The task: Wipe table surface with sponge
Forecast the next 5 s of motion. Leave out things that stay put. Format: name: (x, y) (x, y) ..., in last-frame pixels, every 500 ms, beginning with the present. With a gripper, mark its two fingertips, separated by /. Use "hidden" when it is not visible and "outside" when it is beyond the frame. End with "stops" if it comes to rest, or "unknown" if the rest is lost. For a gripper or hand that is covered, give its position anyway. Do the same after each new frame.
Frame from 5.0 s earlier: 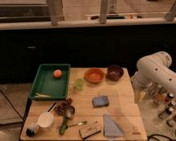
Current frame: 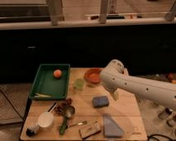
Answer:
robot's right gripper: (116, 100)/(102, 86) (114, 100)/(100, 87) (113, 101)/(99, 89) (112, 102)/(98, 90) (111, 102)/(98, 91) (111, 103)/(98, 93) (111, 104)/(98, 94) stops

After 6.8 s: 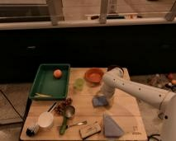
blue-gray sponge: (100, 101) (98, 101) (98, 101) (101, 99) (101, 98) (98, 101) (102, 105) (106, 99) (97, 97) (96, 106) (98, 104)
robot's right gripper: (111, 106)/(97, 94) (108, 106)/(97, 97) (103, 103)/(100, 100) (105, 99)/(104, 98) (105, 96)/(104, 95) (99, 99)/(98, 98) (103, 103)/(102, 102) (108, 97)/(107, 97) (99, 94)/(98, 94) (97, 103)/(96, 103) (107, 102)/(106, 102)

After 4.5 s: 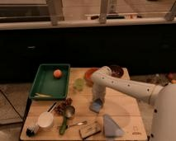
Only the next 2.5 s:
blue-gray sponge: (96, 106) (98, 104) (99, 102) (101, 100) (103, 100) (105, 100)
robot's right gripper: (97, 103)/(96, 103) (107, 102)/(106, 102) (109, 95)/(108, 95) (100, 98)/(99, 98) (106, 103)/(105, 103) (110, 98)/(109, 98)

